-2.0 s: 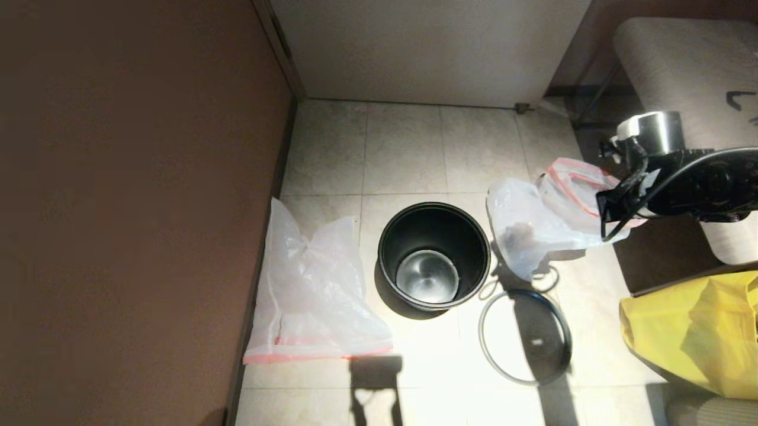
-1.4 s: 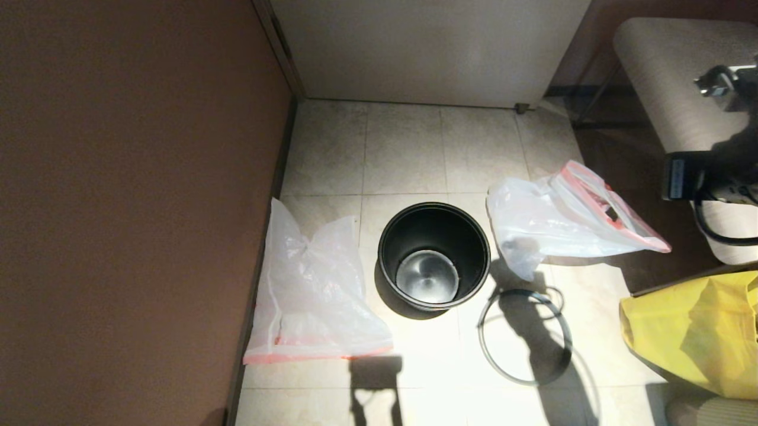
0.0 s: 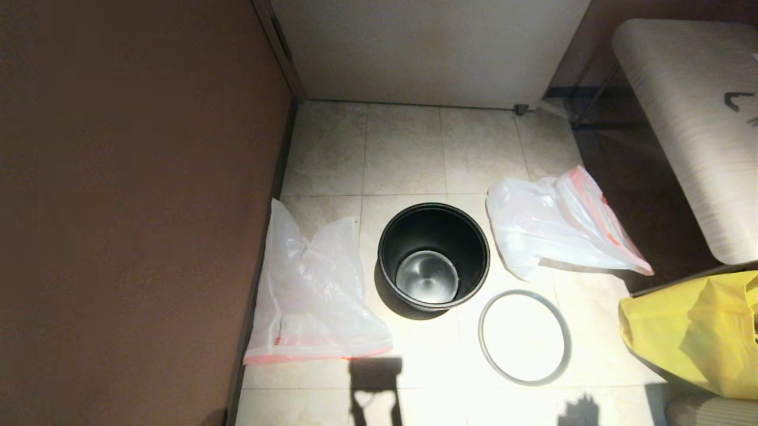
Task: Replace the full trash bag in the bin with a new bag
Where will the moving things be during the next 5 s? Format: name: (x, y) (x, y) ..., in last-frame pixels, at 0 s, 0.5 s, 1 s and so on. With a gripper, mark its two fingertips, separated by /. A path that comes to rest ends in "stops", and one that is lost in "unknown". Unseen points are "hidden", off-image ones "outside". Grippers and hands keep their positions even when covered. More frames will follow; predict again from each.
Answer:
robot's left gripper: outside outside outside outside outside outside outside (68, 270)/(70, 270) (227, 278)/(228, 279) (297, 269)/(298, 269) (287, 280)/(288, 280)

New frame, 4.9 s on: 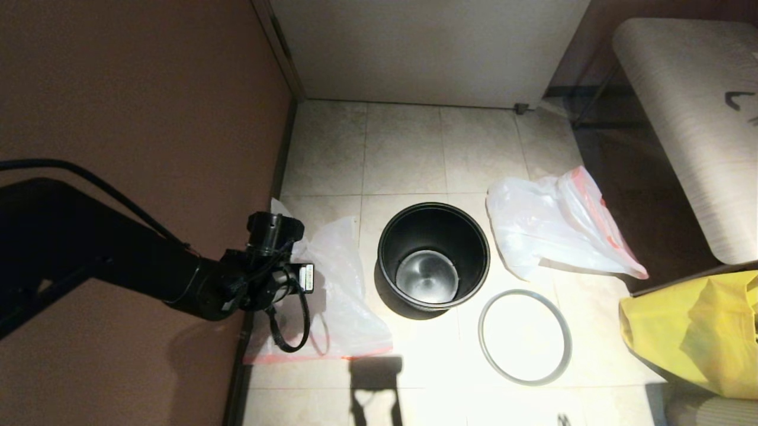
empty white trash bag: (311, 295) (311, 295) (311, 295) (311, 295) (311, 295) (311, 295) (311, 300) (318, 310) (326, 321) (357, 325) (423, 303)
robot's left gripper: (292, 275)/(292, 275) (283, 289)/(294, 288) (285, 281)/(314, 273) (290, 270)/(322, 258) (285, 279)/(319, 267) (293, 281)/(311, 275) (295, 289)/(296, 289) (286, 302)/(287, 301) (282, 304)/(284, 304) (327, 314)/(328, 315) (403, 288)/(405, 289)

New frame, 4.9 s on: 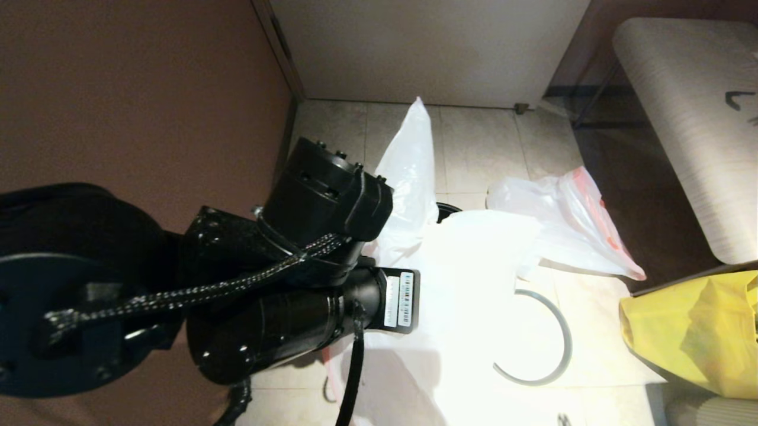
empty white trash bag: (422, 302) (433, 310) (419, 285) (428, 291) (423, 285) (417, 285) (420, 285) stops
robot's left gripper: (396, 286)/(398, 287) (421, 264)/(422, 264) (397, 232)/(398, 231) (425, 246)/(426, 246) (418, 252)/(418, 252) (409, 251)/(410, 251) (421, 255)/(427, 256) (402, 236)/(431, 240) (399, 240)/(441, 246) (415, 239)/(450, 237) (428, 193)/(428, 193)

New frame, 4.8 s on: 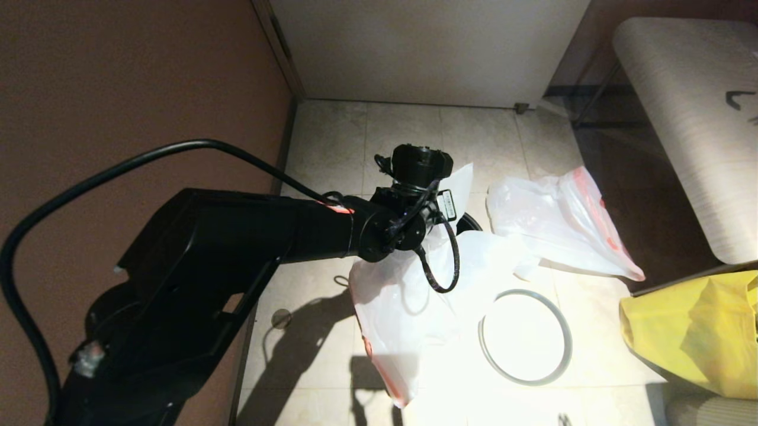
empty white trash bag: (424, 284) (423, 285) (422, 288) (419, 291) stops
robot's left gripper: (424, 205)/(436, 203) (435, 190)/(436, 190) (433, 243)/(433, 243) (423, 273)/(423, 273) (419, 254)/(420, 254) (439, 242)/(439, 242) (478, 263)/(479, 264) (505, 278)/(505, 278) (489, 275)/(489, 275) (479, 257)/(480, 257) (454, 258)/(455, 258)

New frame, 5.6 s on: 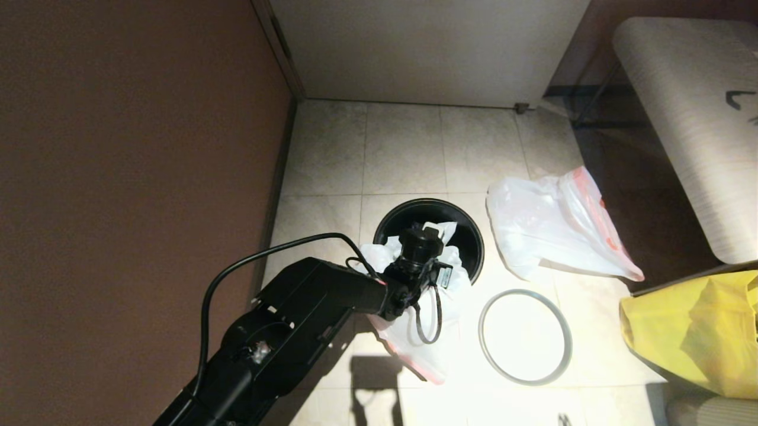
robot's left gripper: (436, 261)/(437, 261) (438, 253)/(438, 253) (427, 260)/(428, 260) (382, 337)/(383, 337) (370, 341)/(372, 341) (347, 320)/(372, 330) (344, 312)/(376, 328) (331, 303)/(363, 327) (336, 289)/(371, 311) (331, 275)/(372, 290) (325, 269)/(369, 280)

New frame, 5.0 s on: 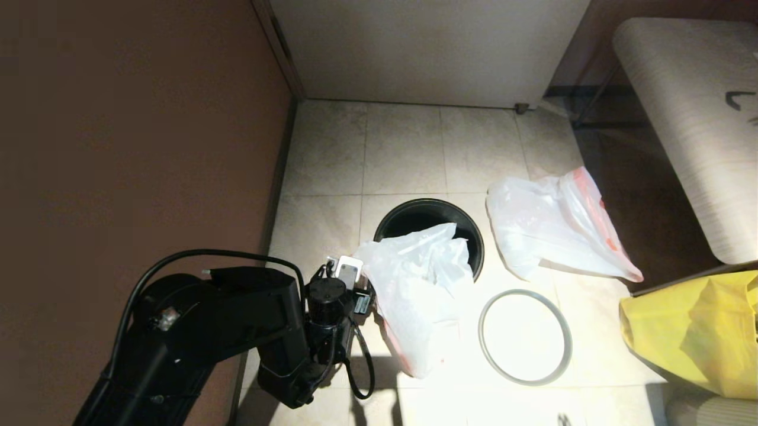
robot's left gripper: (325, 269)/(369, 280) (322, 262)/(370, 271) (345, 260)/(394, 274) (348, 259)/(395, 273) (353, 252)/(394, 264) (373, 253)/(376, 254) (403, 218)/(404, 219) (402, 226)/(403, 226) (361, 276)/(369, 275) (338, 285)/(365, 277) (338, 283)/(367, 277)

